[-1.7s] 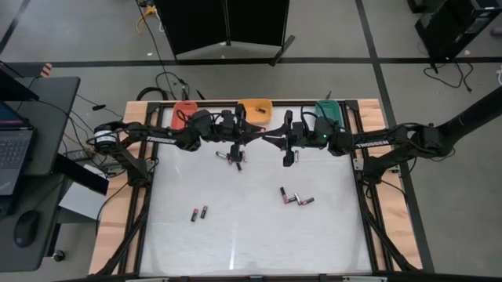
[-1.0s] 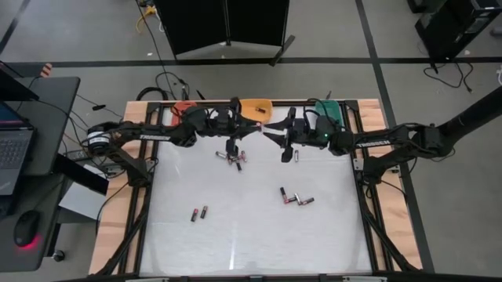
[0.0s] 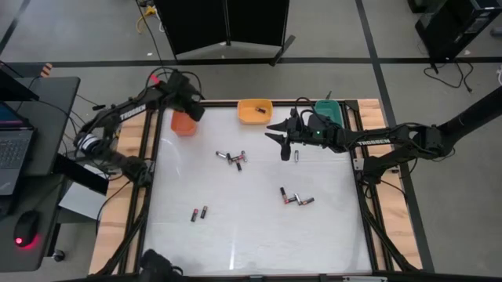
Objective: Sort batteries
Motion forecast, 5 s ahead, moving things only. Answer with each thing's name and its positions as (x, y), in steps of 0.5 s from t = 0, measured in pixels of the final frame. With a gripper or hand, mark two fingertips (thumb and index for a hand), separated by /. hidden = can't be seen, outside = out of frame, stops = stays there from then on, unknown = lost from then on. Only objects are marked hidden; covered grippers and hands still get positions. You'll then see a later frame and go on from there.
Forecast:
silver and black battery: (221, 154) (221, 154) (221, 154) (221, 154) (221, 154) (221, 154) (221, 154) (224, 154) (231, 155) (244, 151) (261, 143)
robot's left gripper: (193, 107)/(195, 108) (188, 116)/(190, 117) (187, 115)/(191, 118) (188, 102)/(193, 105) (209, 133)/(211, 137) (217, 152)/(217, 159) (220, 151)/(220, 160) (220, 155)/(219, 161) (221, 156)/(221, 158) (249, 143)/(249, 145) (268, 138)/(268, 141)
robot's right gripper: (266, 134)/(267, 127) (266, 135)/(268, 129) (266, 135)/(268, 129) (266, 136)/(268, 131) (267, 146)/(267, 146) (266, 148)/(267, 146) (267, 148)/(267, 147) (267, 148)/(267, 147) (268, 148)/(268, 147) (267, 146)/(267, 144) (267, 140)/(269, 132)

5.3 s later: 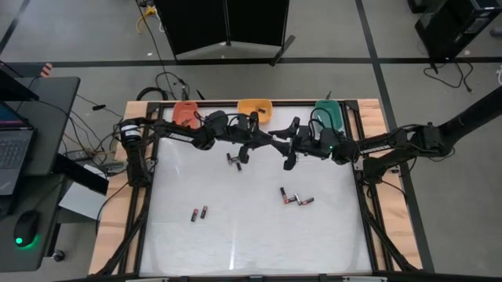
silver and black battery: (271, 139) (278, 124) (286, 110) hidden hidden hidden hidden (329, 113) stops
robot's left gripper: (274, 139)/(273, 141) (274, 137)/(273, 141) (267, 121)/(266, 128) (255, 119)/(255, 127) (244, 122)/(245, 129) stops
robot's right gripper: (267, 139)/(269, 132) (268, 135)/(269, 132) (280, 109)/(281, 106) (313, 100)/(316, 98) (319, 113)/(322, 112) (316, 114)/(320, 112) (318, 110)/(321, 109) (302, 147)/(302, 146) (312, 189)/(312, 182) (310, 206)/(308, 197) (310, 206)/(308, 199)

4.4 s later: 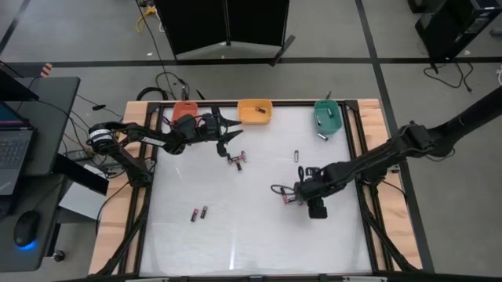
robot's left gripper: (242, 123)/(243, 130) (242, 123)/(243, 131) (242, 123)/(243, 131) (242, 123)/(243, 131) (242, 122)/(243, 130) (241, 121)/(243, 128) (241, 121)/(243, 129) (241, 121)/(243, 129) (242, 122)/(243, 130) (243, 132)/(243, 139) (244, 133)/(244, 141)
robot's right gripper: (309, 203)/(308, 195) (310, 206)/(308, 198) (310, 205)/(309, 203) (314, 204)/(313, 201) (280, 158)/(280, 156) (259, 120)/(259, 117) (258, 115)/(258, 113) (258, 118)/(258, 115) (258, 119)/(258, 115) (264, 120)/(264, 120) (292, 147)/(293, 145)

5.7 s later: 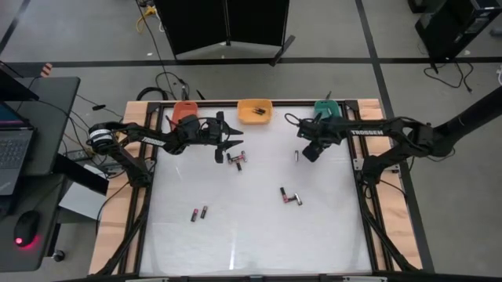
robot's left gripper: (244, 133)/(244, 141) (244, 133)/(244, 141) (244, 133)/(244, 141) (244, 133)/(244, 141) (244, 133)/(244, 141) (244, 133)/(244, 141) (244, 133)/(244, 141) (244, 133)/(244, 141) (239, 144)/(237, 150) (221, 152)/(221, 153) (222, 152)/(221, 154)
robot's right gripper: (317, 147)/(322, 141) (323, 145)/(328, 140) (323, 142)/(328, 138) (323, 144)/(327, 139) (322, 147)/(323, 145) (310, 137)/(311, 135) (324, 121)/(326, 120) (323, 123)/(327, 122) (320, 118)/(322, 116) (304, 131)/(304, 131) (299, 135)/(299, 135)

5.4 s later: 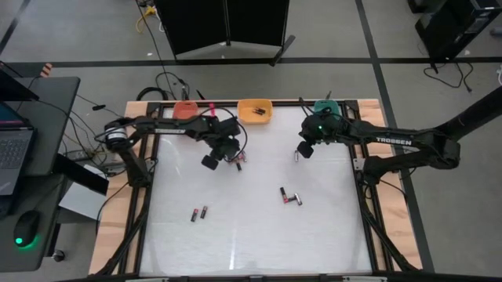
hand on the left: outside outside outside outside outside outside outside (234, 259)/(235, 251) (232, 264)/(235, 258) (230, 274)/(233, 268) (227, 280)/(232, 277)
robot's left gripper: (229, 150)/(225, 156) (232, 151)/(227, 157) (230, 155)/(225, 160) (225, 160)/(223, 162) (215, 161)/(214, 162) (235, 128)/(235, 130) (249, 113)/(249, 115) (248, 114)/(248, 116) (250, 114)/(249, 118) (260, 115)/(260, 115) (254, 116)/(254, 116)
robot's right gripper: (299, 135)/(299, 135) (299, 136)/(299, 135) (298, 139)/(299, 138) (298, 139)/(299, 138) (298, 139)/(299, 139) (294, 139)/(294, 138) (293, 138)/(293, 138) (293, 138)/(293, 137) (293, 138)/(293, 137) (293, 141)/(293, 140) (288, 148)/(288, 147)

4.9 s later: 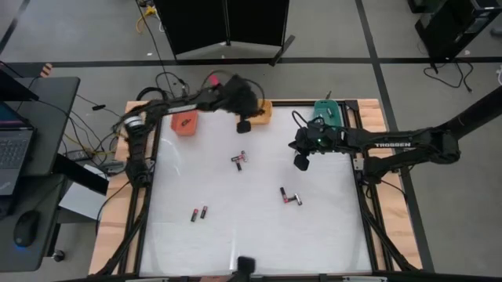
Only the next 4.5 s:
robot's left gripper: (258, 114)/(258, 114) (230, 141)/(230, 141) (213, 172)/(213, 173) (197, 202)/(197, 202) (189, 222)/(195, 225) (188, 217)/(197, 220) (189, 214)/(196, 217) (185, 202)/(187, 203) (188, 144)/(190, 145) (184, 122)/(186, 123)
robot's right gripper: (289, 146)/(289, 146) (283, 154)/(283, 153) (276, 162)/(277, 161) stops

